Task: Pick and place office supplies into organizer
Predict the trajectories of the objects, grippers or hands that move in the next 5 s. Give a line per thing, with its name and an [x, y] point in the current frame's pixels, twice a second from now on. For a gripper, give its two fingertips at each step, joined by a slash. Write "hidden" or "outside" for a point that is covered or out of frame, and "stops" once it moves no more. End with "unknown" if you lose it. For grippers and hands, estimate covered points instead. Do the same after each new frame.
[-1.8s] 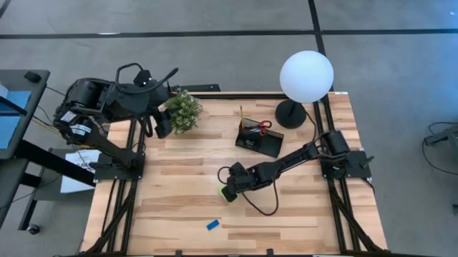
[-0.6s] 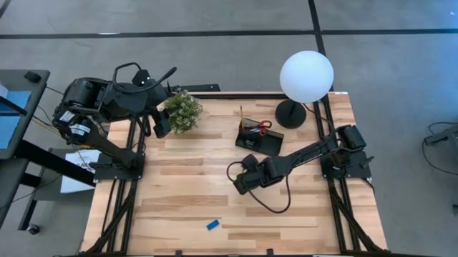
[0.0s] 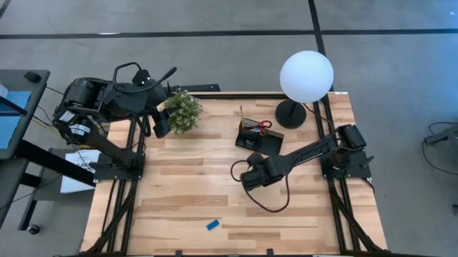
green sticky note pad: hidden [266, 162] [263, 161] [263, 161] [263, 161] [263, 161] [262, 161] [261, 161] [259, 162] [271, 153] hidden
robot's right gripper: [258, 170]/[258, 170] [275, 138]/[275, 138] [265, 156]/[265, 156] [293, 157]/[293, 157] [284, 164]/[285, 164] [281, 170]/[281, 163] [272, 173]/[271, 163] [264, 165]/[264, 158] [260, 162]/[260, 158] [271, 156]/[271, 156] [279, 135]/[279, 135]

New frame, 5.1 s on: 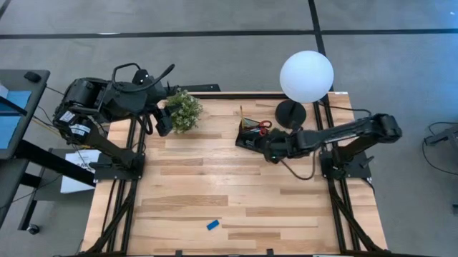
robot's left gripper: [176, 94]/[182, 105] [177, 94]/[182, 105] [178, 98]/[183, 109] [177, 126]/[180, 137] [166, 145]/[169, 155] [192, 190]/[191, 200] [195, 190]/[196, 199] [214, 212]/[215, 222] [213, 220]/[214, 230] [206, 216]/[208, 225] [213, 214]/[215, 219]
robot's right gripper: [277, 137]/[277, 137] [273, 144]/[275, 141] [275, 148]/[278, 140] [269, 144]/[274, 139] [284, 149]/[287, 144] [285, 136]/[290, 131] [284, 136]/[288, 131] [284, 142]/[288, 137] [285, 149]/[289, 143] stops

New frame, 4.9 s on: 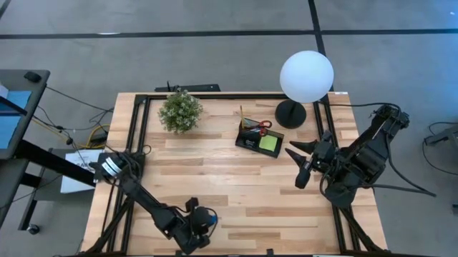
blue eraser: [212, 221] [215, 218] [212, 216] [229, 196] [243, 179] [243, 179] [243, 179] [245, 179] [246, 176] hidden hidden
robot's left gripper: [211, 213]/[213, 219] [213, 211]/[215, 216] [210, 213]/[210, 214] [228, 178]/[228, 179] [248, 145]/[248, 146] [243, 186]/[240, 194] [249, 177]/[245, 185] [247, 181]/[243, 188] [249, 176]/[245, 183] [250, 171]/[250, 171] [256, 140]/[256, 140]

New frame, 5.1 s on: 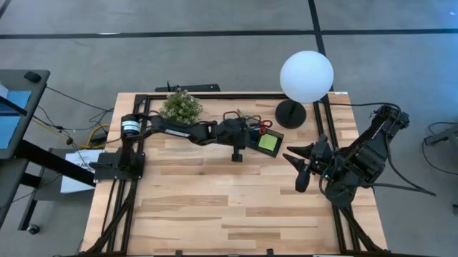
robot's left gripper: [254, 141]/[254, 142] [250, 132]/[250, 134] [250, 134]/[251, 142] [250, 127]/[252, 136] [234, 147]/[234, 156] [236, 141]/[237, 149] [237, 143]/[238, 151] [240, 153]/[240, 161] [246, 152]/[247, 160] [243, 145]/[244, 150] [245, 154]/[246, 159]
robot's right gripper: [283, 154]/[287, 148] [283, 154]/[287, 148] [283, 154]/[286, 148] [283, 154]/[286, 149] [289, 165]/[291, 158] [296, 167]/[299, 160] stops

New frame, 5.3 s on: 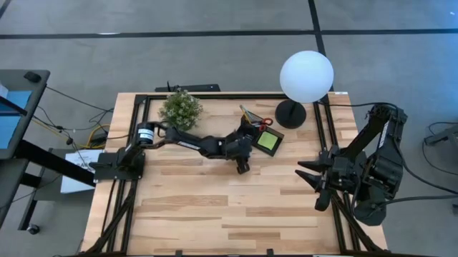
blue eraser: hidden [243, 155] [243, 155] [243, 156] [243, 156] [244, 154] hidden hidden hidden [246, 134] [245, 133]
robot's left gripper: [242, 157]/[243, 163] [242, 160]/[244, 165] [242, 159]/[244, 164] [241, 159]/[244, 164] [241, 157]/[243, 162] [242, 159]/[243, 161] [244, 139]/[245, 140] [251, 134]/[252, 136] [250, 129]/[253, 136] [236, 114]/[239, 122] [161, 127]/[159, 136]
robot's right gripper: [295, 170]/[297, 163] [295, 172]/[297, 165] [295, 172]/[297, 165] [295, 173]/[297, 166] [295, 173]/[297, 166] [295, 173]/[297, 166] [295, 173]/[297, 166] [295, 174]/[297, 166] [295, 173]/[297, 166] [315, 161]/[315, 154] [305, 162]/[306, 156]

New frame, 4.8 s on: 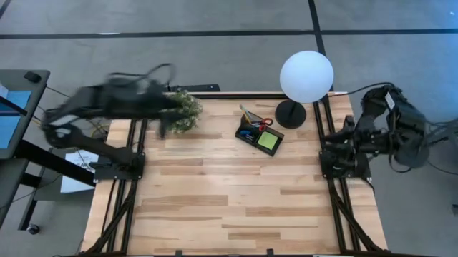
robot's left gripper: [189, 105]/[191, 114] [158, 137]/[154, 145] [160, 147]/[156, 155] [158, 144]/[155, 152] [160, 140]/[157, 149] [169, 151]/[166, 159] [177, 156]/[174, 163] stops
robot's right gripper: [321, 147]/[320, 141] [299, 148]/[301, 144] [280, 144]/[282, 138] [294, 147]/[293, 141] [300, 146]/[299, 141] [295, 151]/[294, 146] [289, 150]/[289, 146] stops

